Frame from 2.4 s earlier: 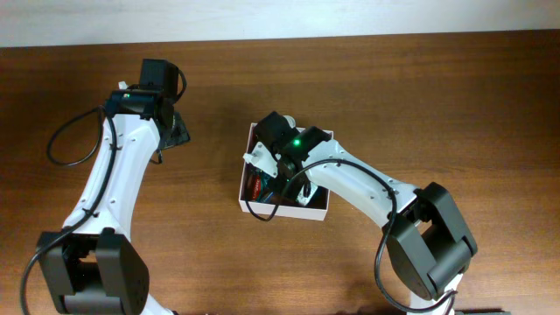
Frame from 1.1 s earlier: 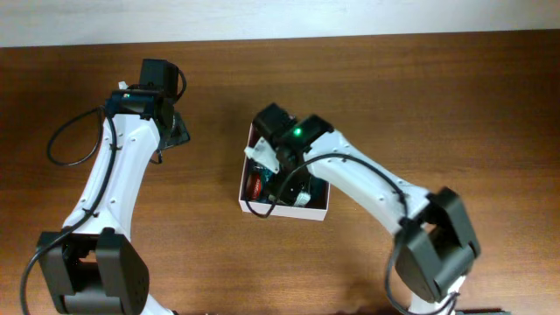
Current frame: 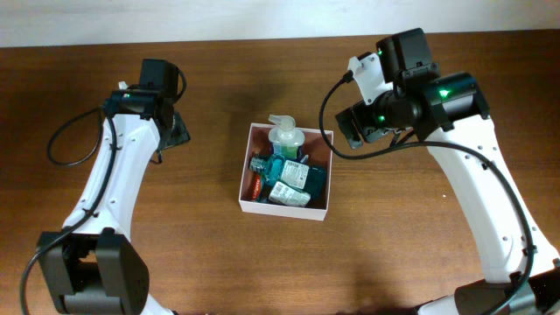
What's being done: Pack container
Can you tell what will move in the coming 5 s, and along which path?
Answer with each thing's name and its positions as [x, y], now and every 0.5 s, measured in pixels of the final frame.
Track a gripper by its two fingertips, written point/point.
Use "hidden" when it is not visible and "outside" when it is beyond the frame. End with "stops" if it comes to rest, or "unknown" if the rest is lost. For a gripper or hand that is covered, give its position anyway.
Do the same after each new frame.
robot's right gripper: [341, 127]/[381, 104] [341, 127]/[381, 104] [340, 122]/[380, 98] [337, 67]/[384, 37] [361, 112]/[415, 80] [360, 171]/[409, 148] [373, 187]/[424, 168] [370, 195]/[419, 177] [374, 198]/[420, 181] stops

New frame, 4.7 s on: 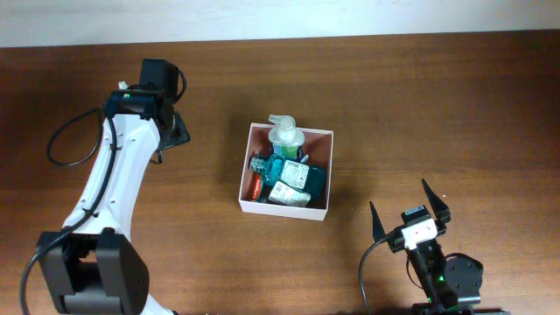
robot's left gripper: [126, 150]/[169, 137] [126, 150]/[169, 137] [126, 150]/[169, 137] [129, 149]/[172, 134] [137, 142]/[183, 121] [126, 198]/[174, 178] [146, 226]/[188, 211] [144, 201]/[184, 190] [142, 201]/[182, 192] [144, 203]/[186, 196] [141, 201]/[188, 198]

